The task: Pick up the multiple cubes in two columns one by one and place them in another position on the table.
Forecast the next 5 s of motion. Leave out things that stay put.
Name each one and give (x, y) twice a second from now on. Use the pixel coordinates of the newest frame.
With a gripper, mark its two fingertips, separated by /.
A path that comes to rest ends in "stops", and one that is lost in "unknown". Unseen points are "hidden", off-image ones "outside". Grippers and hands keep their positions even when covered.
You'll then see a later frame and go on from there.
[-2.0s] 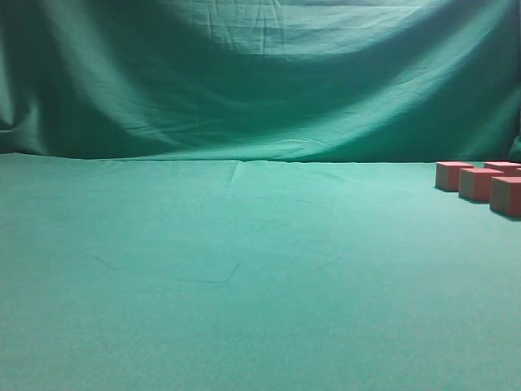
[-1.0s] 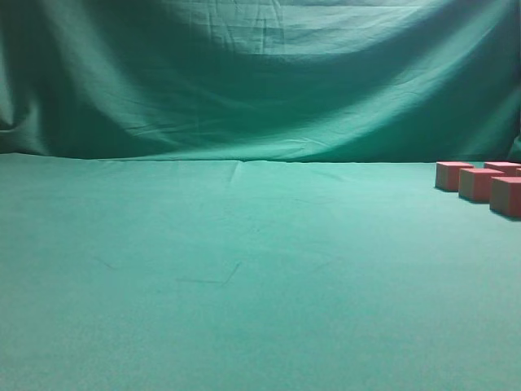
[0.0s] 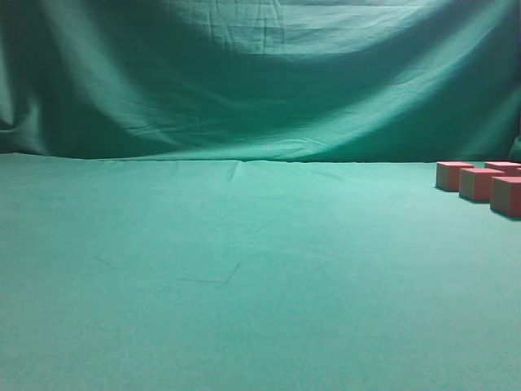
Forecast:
pink cube: hidden hidden hidden hidden hidden hidden hidden hidden hidden (467, 77) (382, 65)
black robot gripper: outside outside outside outside outside outside outside outside outside (437, 82)/(488, 77) (358, 70)/(394, 65)

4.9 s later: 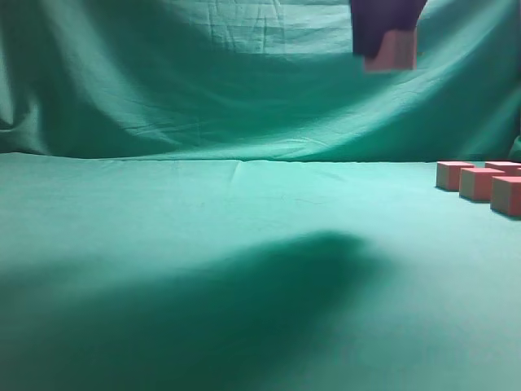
pink cube: (391, 51) (335, 139) (323, 176) (314, 180) (316, 186) stops
black robot gripper: (366, 55)/(404, 51) (315, 142)/(345, 139) (305, 179)/(333, 175) (296, 182)/(325, 180) (297, 192)/(330, 187) (272, 129)/(331, 123) outside outside outside outside outside

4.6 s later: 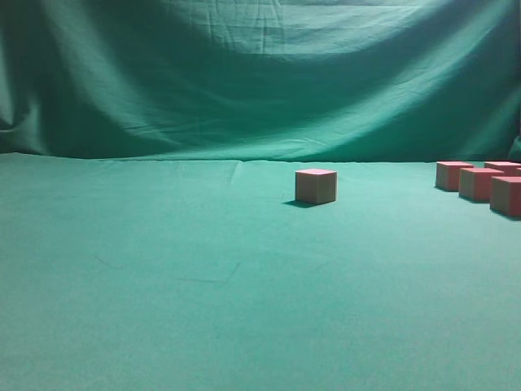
pink cube: hidden hidden hidden (425, 12) (278, 59) (254, 124) (256, 158) (263, 176) (269, 181) stops
black robot gripper: outside outside outside outside (266, 66)/(288, 59) (248, 133)/(260, 126) (253, 167)/(260, 160) (259, 186)/(267, 179) (265, 192)/(274, 184) (265, 200)/(276, 187) outside

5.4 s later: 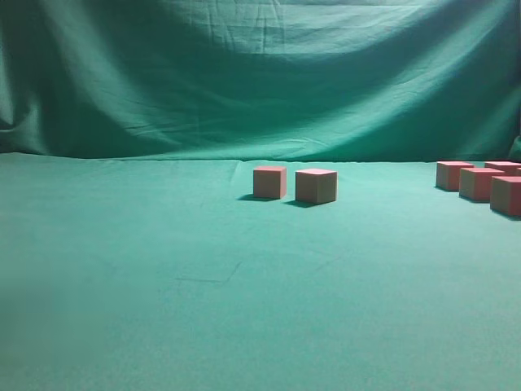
pink cube: hidden hidden hidden hidden hidden hidden (326, 10) (236, 63) (204, 108) (211, 140) (218, 172)
black robot gripper: outside outside outside outside outside (519, 212)/(519, 208) (365, 70)/(399, 63) (212, 74)/(253, 68) (182, 120)/(221, 114) (191, 152)/(228, 147) (201, 185)/(234, 179)

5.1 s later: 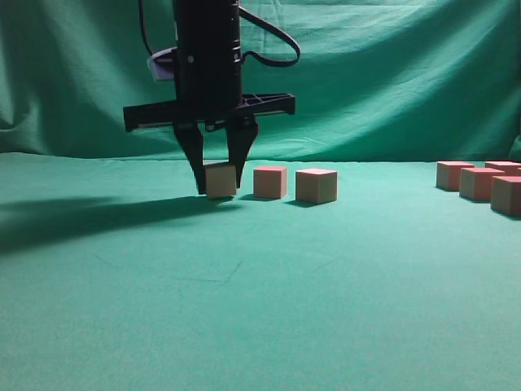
black robot gripper: (203, 193)/(236, 187) (200, 195)/(240, 188) (197, 195)/(242, 187) (193, 194)/(245, 184) (186, 187)/(247, 173) outside outside outside outside outside outside

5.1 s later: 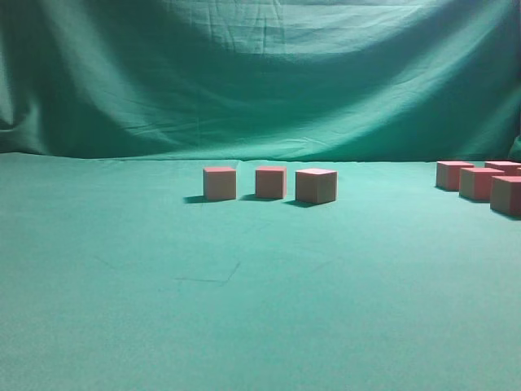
pink cube: hidden hidden (308, 33) (202, 105) (196, 134) (190, 162) (183, 191) stops
black robot gripper: outside outside (278, 45)/(331, 42) (177, 115)/(221, 120) (171, 144)/(217, 147) (165, 173)/(213, 173) (160, 201)/(208, 200) outside outside outside (487, 99)/(519, 98)

